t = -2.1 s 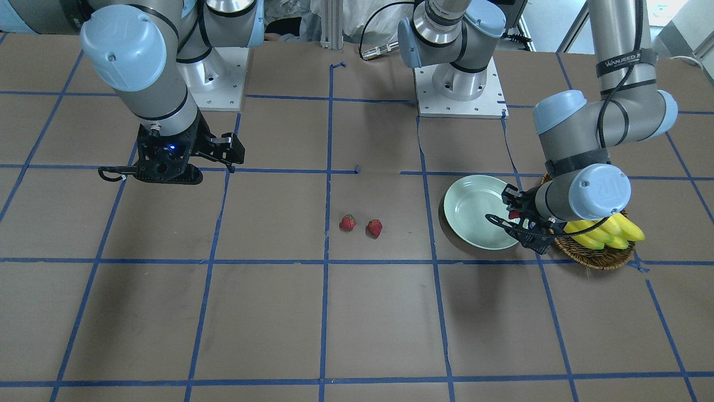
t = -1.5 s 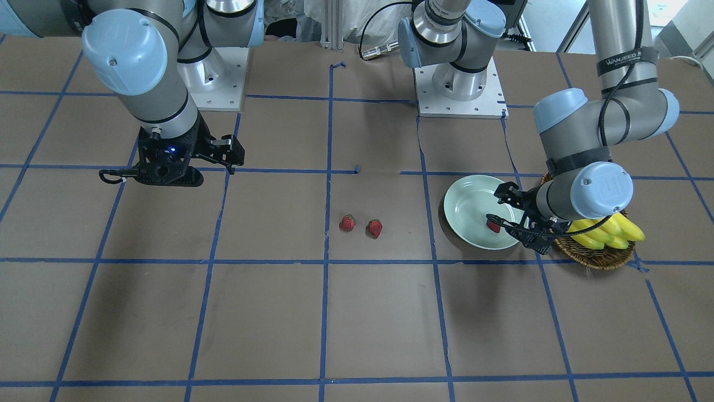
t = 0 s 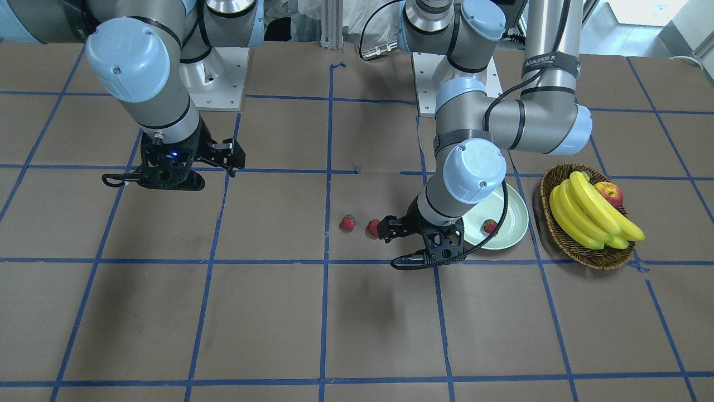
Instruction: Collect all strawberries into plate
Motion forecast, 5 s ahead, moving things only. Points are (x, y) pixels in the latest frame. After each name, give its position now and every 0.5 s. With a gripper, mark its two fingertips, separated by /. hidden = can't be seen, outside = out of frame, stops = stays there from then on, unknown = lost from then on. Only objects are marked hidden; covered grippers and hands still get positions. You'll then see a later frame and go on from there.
robot's left gripper: (428, 234)/(389, 238) (403, 232)/(366, 236) (395, 232)/(361, 237) (384, 231)/(362, 233) (385, 229)/(372, 231) (436, 226)/(422, 226) (489, 216)/(476, 214) (496, 214)/(474, 210) (508, 224)/(466, 216) (453, 223)/(411, 212) (396, 231)/(359, 213)

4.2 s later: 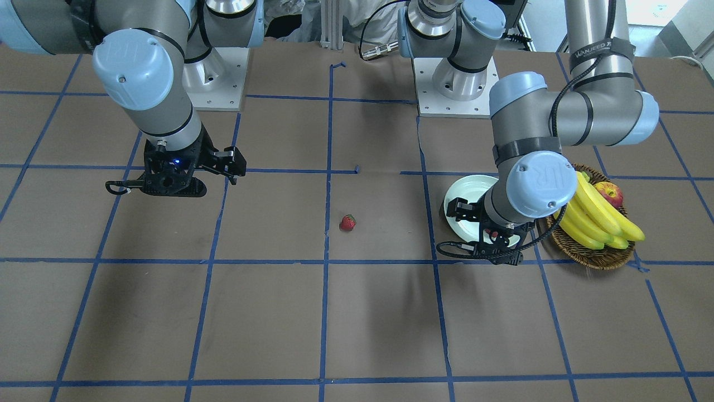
red strawberry: (348, 223) (348, 223) (348, 223) (348, 223) (348, 223) (348, 223) hidden hidden hidden hidden (493, 202)
robot's left gripper: (497, 224)/(455, 216) (430, 224)/(390, 211) (387, 237)/(353, 216) (375, 240)/(347, 215) (369, 234)/(344, 211) (359, 229)/(337, 210) (353, 224)/(344, 216) (360, 225)/(351, 217) (389, 219)/(379, 212) (469, 209)/(458, 202) (502, 201)/(492, 194)

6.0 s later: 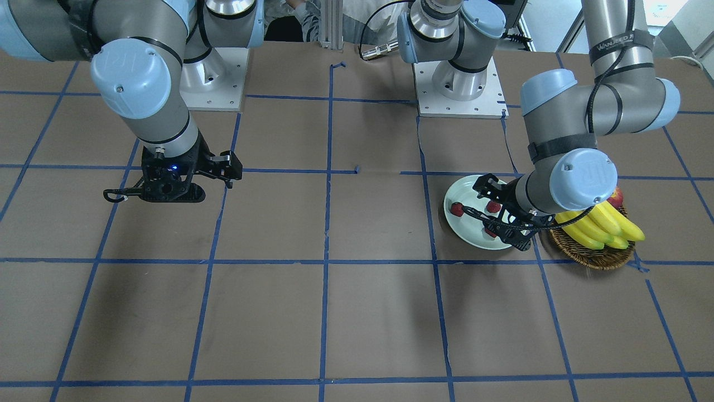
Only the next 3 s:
robot's left gripper: (515, 216)/(481, 195) (539, 218)/(494, 205) (533, 186)/(482, 188) (516, 150)/(465, 149) stops
robot's right gripper: (229, 184)/(182, 184) (226, 185)/(178, 184) (202, 156)/(145, 153) (198, 131)/(137, 128) (200, 140)/(139, 137) (199, 148)/(138, 146) (200, 148)/(139, 146)

